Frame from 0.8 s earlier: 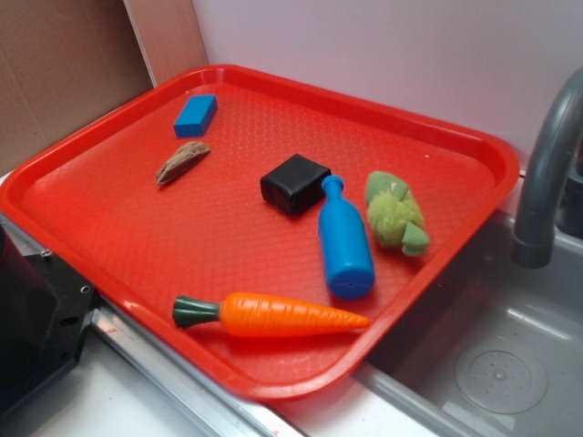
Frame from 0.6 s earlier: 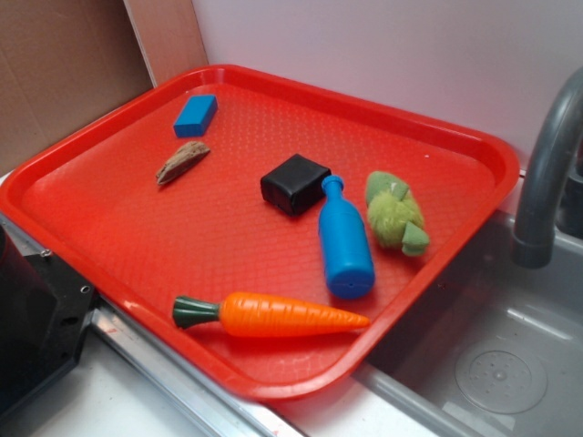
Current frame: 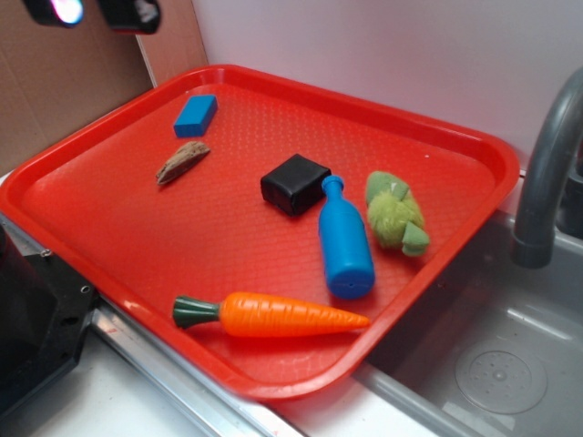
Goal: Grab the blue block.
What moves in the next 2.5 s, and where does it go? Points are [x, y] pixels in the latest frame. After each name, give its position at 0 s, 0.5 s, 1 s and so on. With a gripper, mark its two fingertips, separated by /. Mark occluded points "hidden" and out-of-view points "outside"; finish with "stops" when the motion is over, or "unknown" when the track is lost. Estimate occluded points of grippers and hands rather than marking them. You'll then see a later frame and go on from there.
blue block: [196, 116] [196, 116] [196, 116] [194, 118] [141, 68] [88, 17]
robot's right gripper: [77, 28]/[140, 35] [128, 68]/[188, 61] [155, 121]/[211, 114] [181, 134]/[224, 132] [146, 118]/[187, 119] [87, 5]/[133, 8]

